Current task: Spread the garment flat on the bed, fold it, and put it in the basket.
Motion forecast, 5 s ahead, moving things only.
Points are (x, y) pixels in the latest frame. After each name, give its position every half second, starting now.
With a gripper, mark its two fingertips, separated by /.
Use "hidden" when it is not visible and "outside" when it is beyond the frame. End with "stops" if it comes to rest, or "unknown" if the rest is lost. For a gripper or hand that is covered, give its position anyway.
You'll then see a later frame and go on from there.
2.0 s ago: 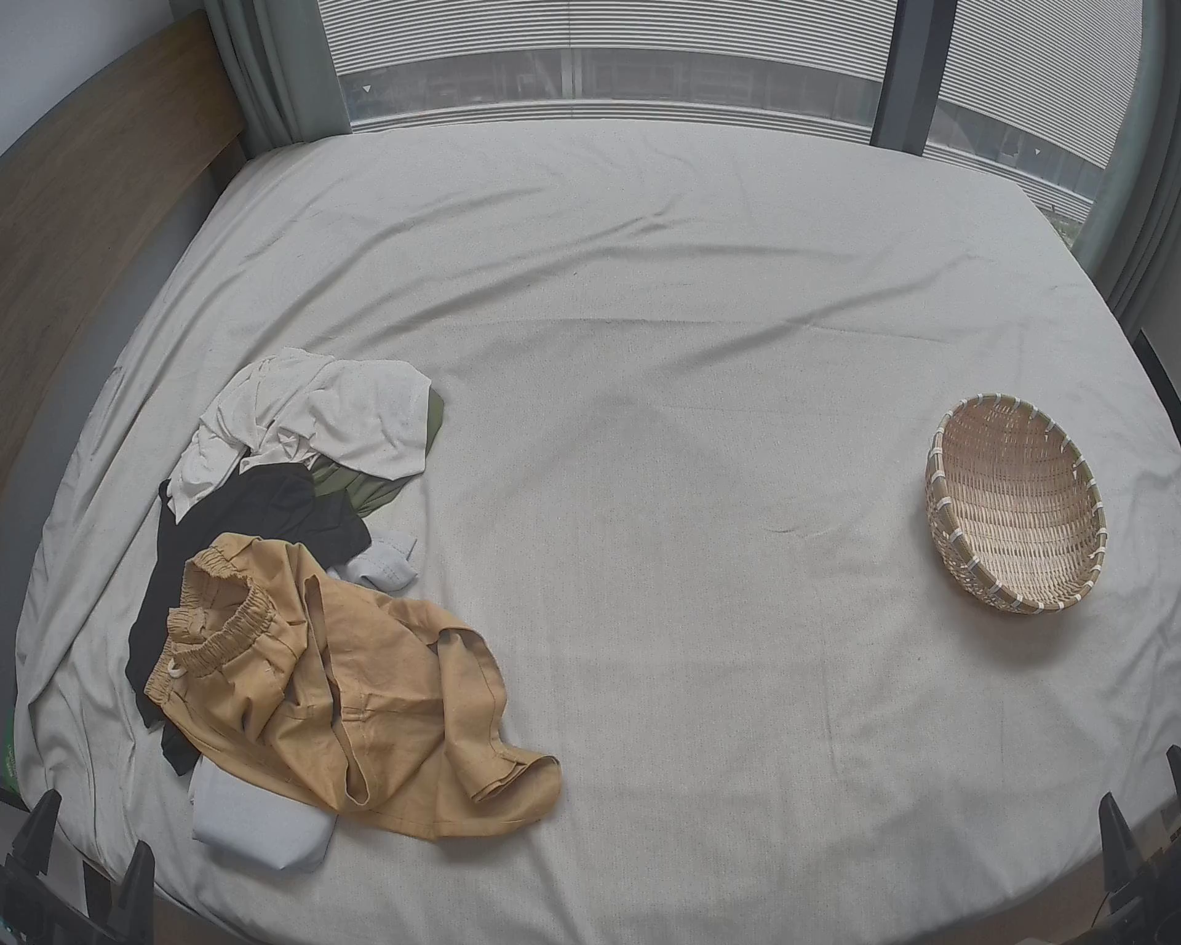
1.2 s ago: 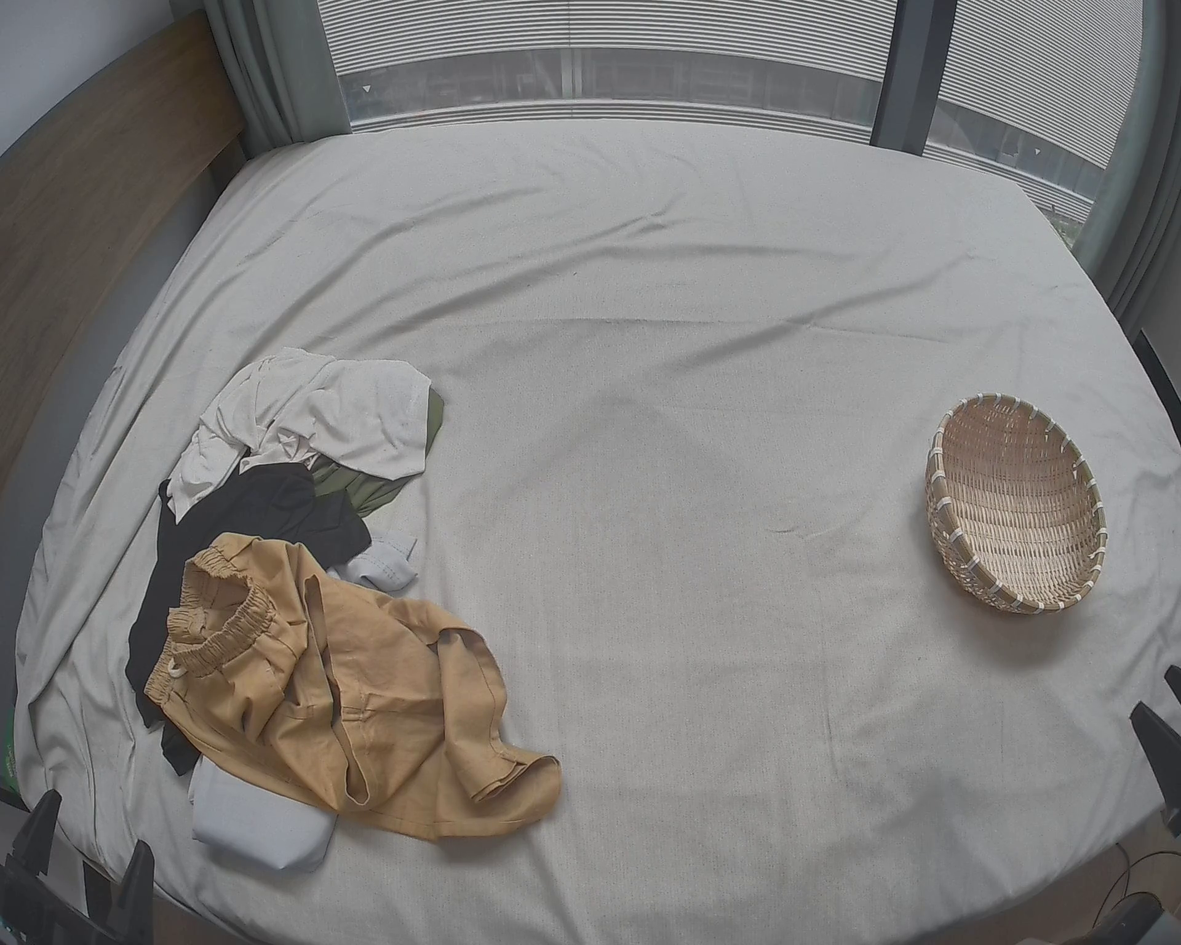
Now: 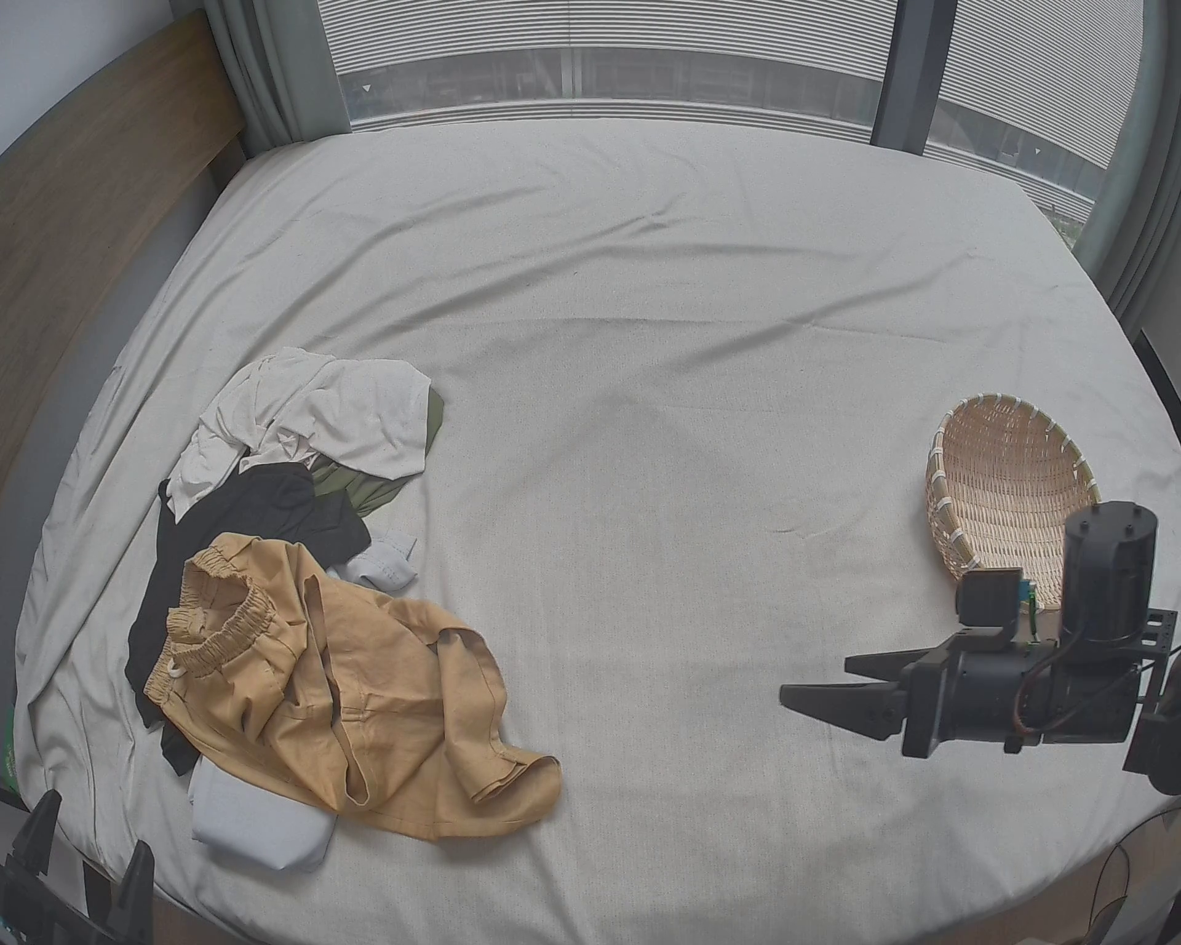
tan shorts: (340, 698) (340, 698) (340, 698) (340, 698) (340, 698) (340, 698) (352, 699) (383, 698) (420, 701) (449, 707) (486, 715)
robot's right gripper: (778, 687)/(843, 657) (659, 714)/(735, 688) (556, 772)/(637, 743) (499, 791)/(581, 764) (491, 805)/(570, 779) (518, 792)/(531, 787) (549, 789)/(552, 788) (632, 770)/(635, 769) (665, 754)/(668, 753) (693, 752)/(697, 751) (735, 753)/(738, 752)

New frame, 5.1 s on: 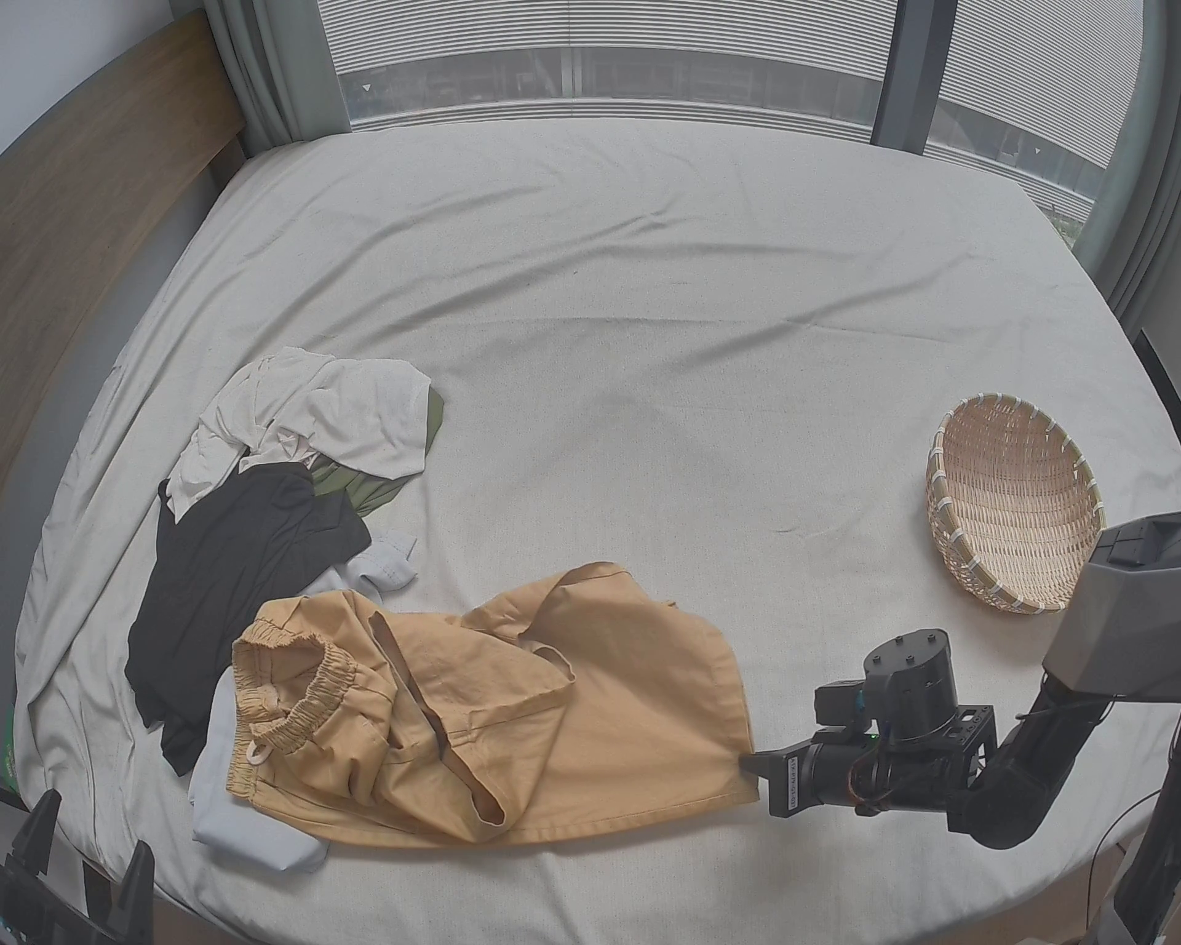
tan shorts: (495, 716) (544, 722) (587, 729) (617, 737) (635, 742) (648, 746) stops
robot's right gripper: (746, 753)/(749, 752) (805, 746)/(808, 745) (848, 743)/(851, 743) (879, 750)/(882, 749) (895, 753)/(898, 752) (904, 744)/(914, 743) (863, 691)/(930, 671) (718, 707)/(781, 654) (637, 776)/(700, 716) (621, 787)/(686, 729) (629, 778)/(694, 725)

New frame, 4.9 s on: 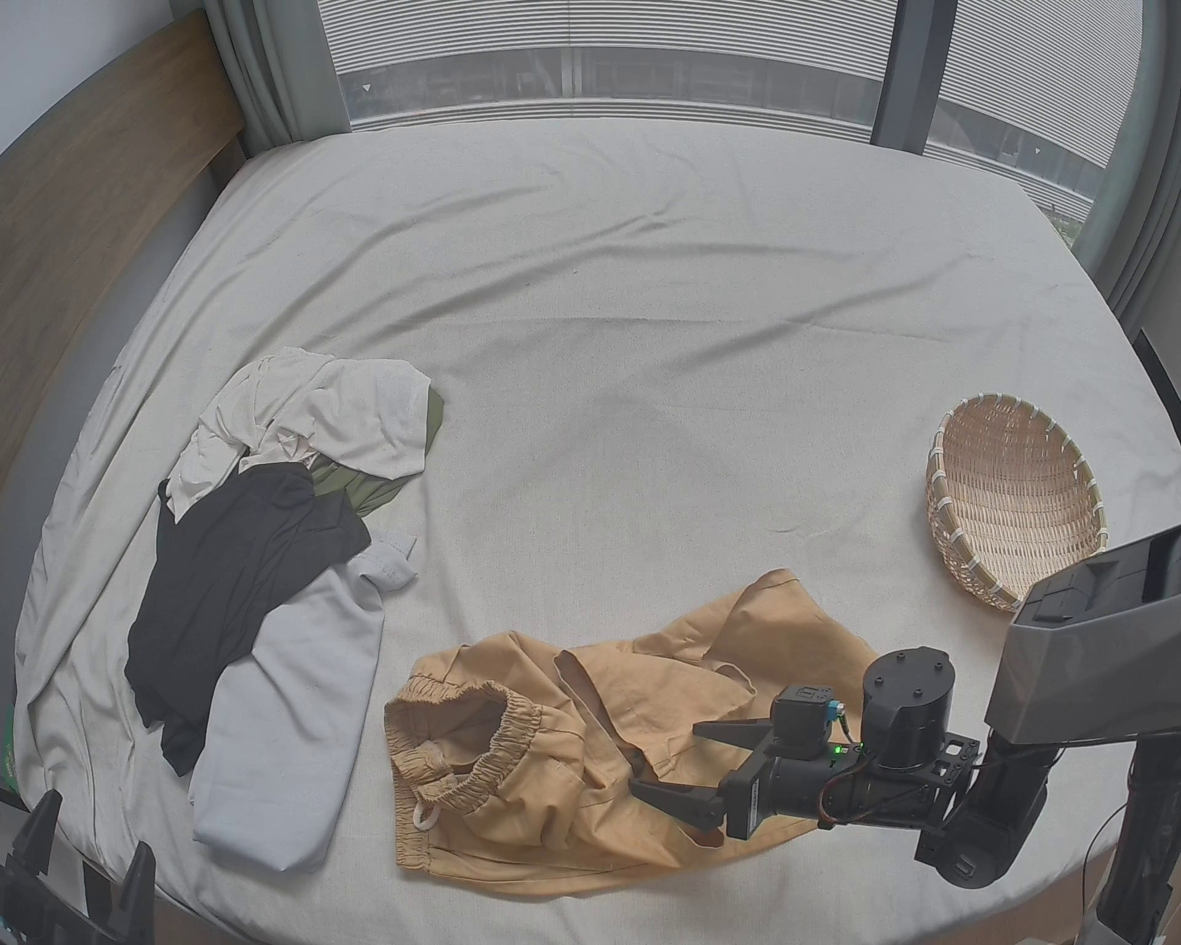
robot's right gripper: (631, 777)/(696, 723) (650, 762)/(690, 731) (747, 706)/(750, 705) (780, 696)/(788, 692) (724, 660)/(788, 611) (617, 722)/(685, 659) (568, 765)/(636, 707) (559, 793)/(631, 730) (563, 717)/(640, 675) (608, 684)/(611, 682) (669, 675)/(672, 674)

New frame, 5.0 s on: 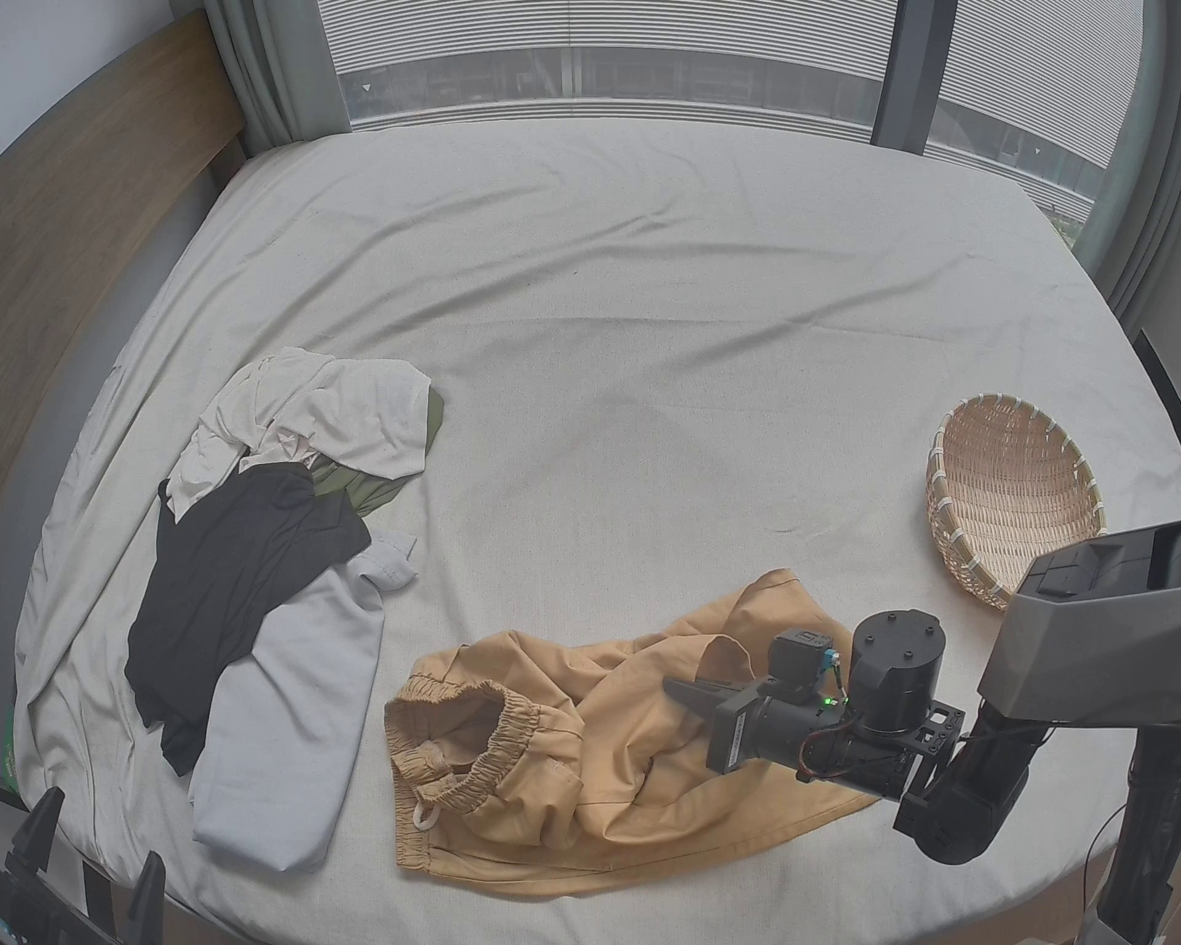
robot's left gripper: (60, 789)/(152, 853) (47, 777)/(137, 842) outside (201, 609)/(265, 646) (285, 635)/(361, 661) (289, 630)/(366, 654) (288, 616)/(364, 640) (285, 606)/(359, 624) (285, 603)/(359, 620) (286, 606)/(359, 622) (287, 616)/(360, 633)
robot's right gripper: (669, 675)/(672, 674) (677, 683)/(681, 681) (674, 680)/(677, 678) (690, 635)/(694, 634) (663, 633)/(689, 624) (621, 747)/(686, 712) (590, 793)/(655, 751) (584, 828)/(647, 778) (612, 808)/(621, 800) (663, 758)/(666, 755) (740, 686)/(743, 684)

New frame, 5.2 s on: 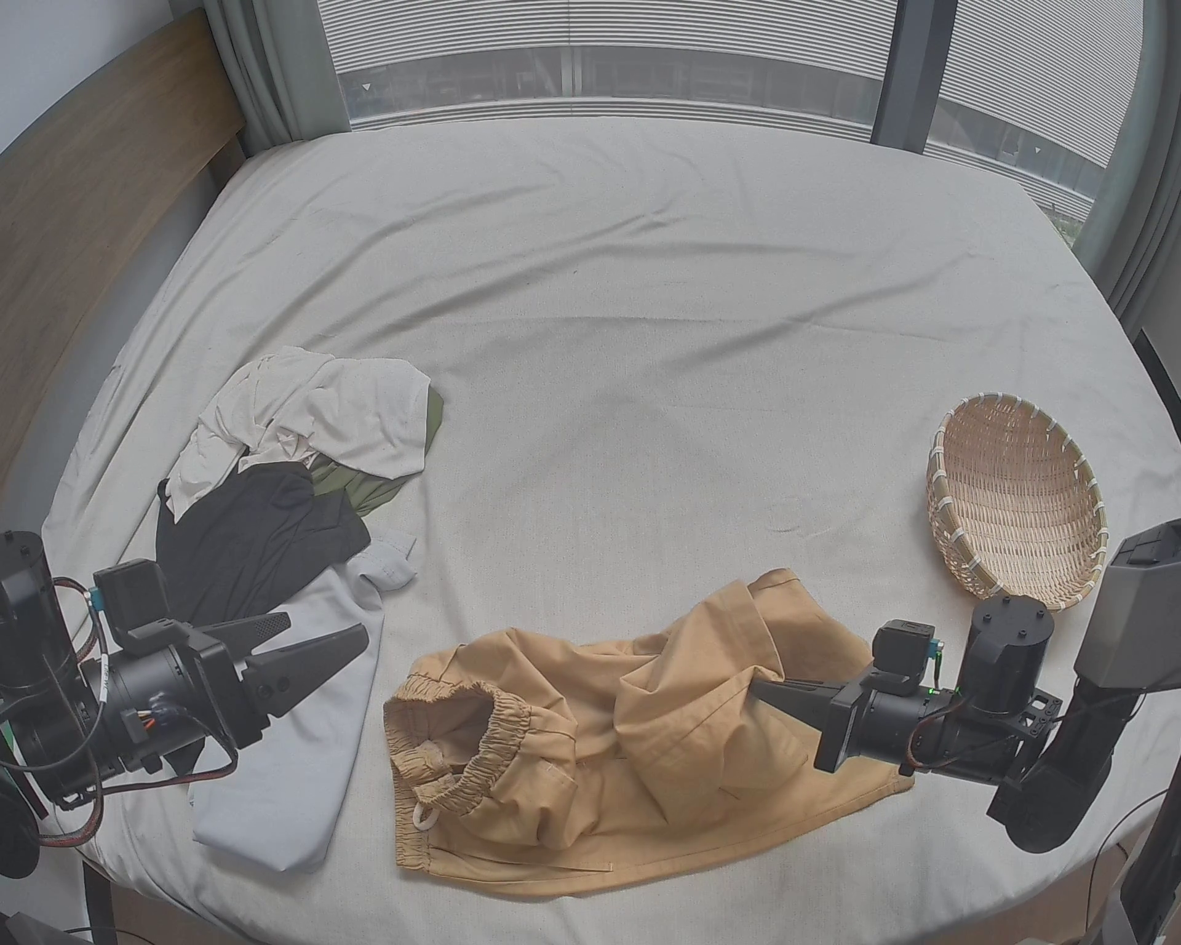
robot's left gripper: (287, 616)/(360, 633) (283, 613)/(356, 630) (283, 627)/(357, 645) (285, 623)/(358, 640) (291, 634)/(364, 653) (305, 661)/(376, 678) (315, 692)/(387, 715) (316, 693)/(388, 716) (350, 747)/(418, 778) (405, 682)/(475, 719) (470, 703)/(542, 734)
robot's right gripper: (757, 678)/(760, 676) (756, 705)/(776, 688) (720, 714)/(756, 668) (685, 754)/(720, 698) (670, 760)/(703, 708) (692, 731)/(694, 728) (684, 763)/(711, 719) (698, 776)/(718, 742) (721, 742)/(722, 739) (746, 729)/(747, 727) (753, 720)/(755, 718)

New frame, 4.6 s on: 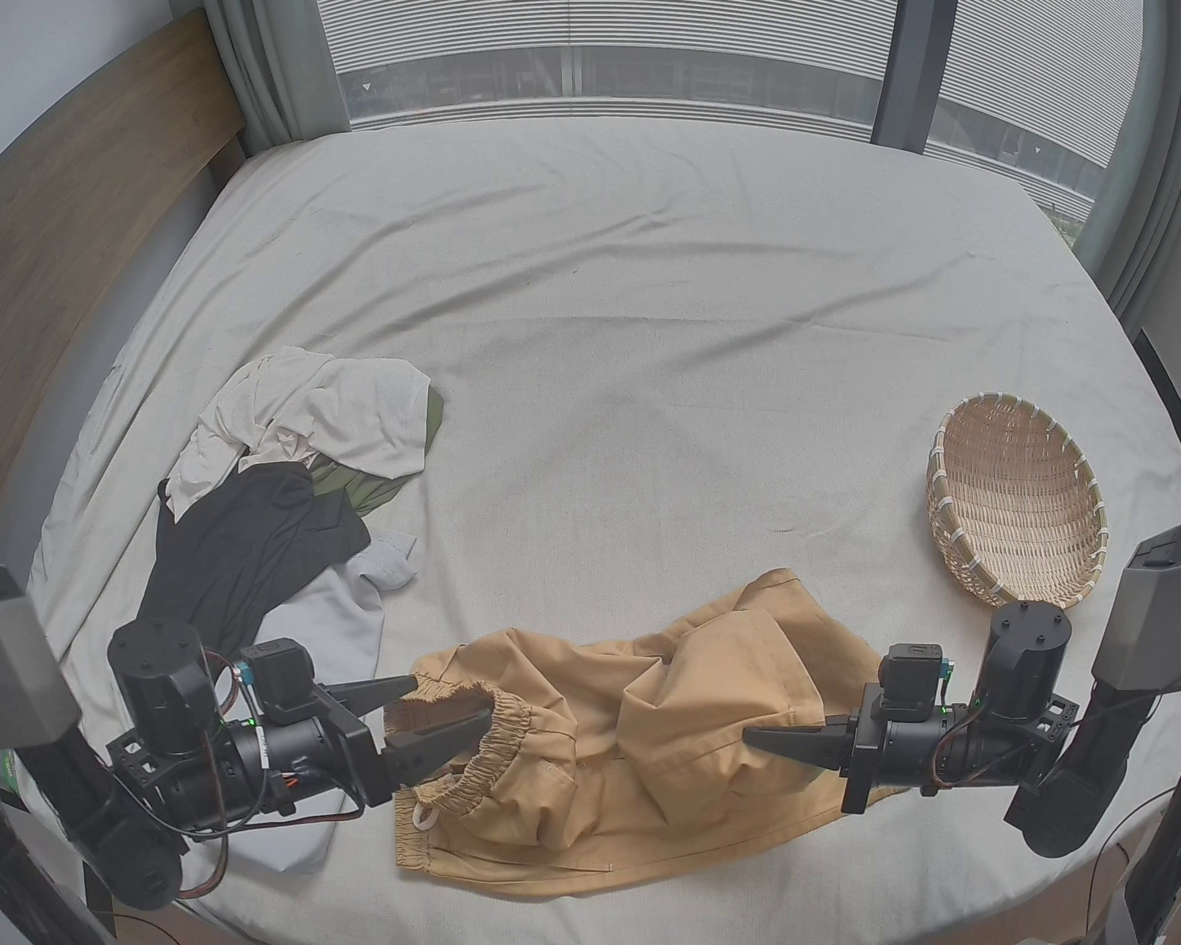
tan shorts: (648, 744) (648, 744) (648, 744) (648, 744) (646, 738) (637, 723) (638, 706) (640, 688) (643, 670) (646, 651) (649, 632)
robot's left gripper: (419, 683)/(490, 720) (481, 704)/(553, 736) (513, 733)/(585, 769) (547, 745)/(552, 747) (526, 670)/(531, 672) (459, 603)/(463, 604) (406, 568)/(410, 568) (401, 524)/(404, 524) (392, 510)/(395, 510) (380, 460)/(383, 460) (371, 457)/(375, 456)
robot's right gripper: (748, 727)/(749, 724) (754, 719)/(756, 716) (754, 718)/(756, 716) (758, 718)/(760, 716) (780, 688)/(781, 685) (810, 631)/(812, 628) (850, 572)/(852, 570) (898, 522)/(899, 520) (926, 484)/(927, 483) (963, 437)/(963, 436) (988, 425)/(988, 425)

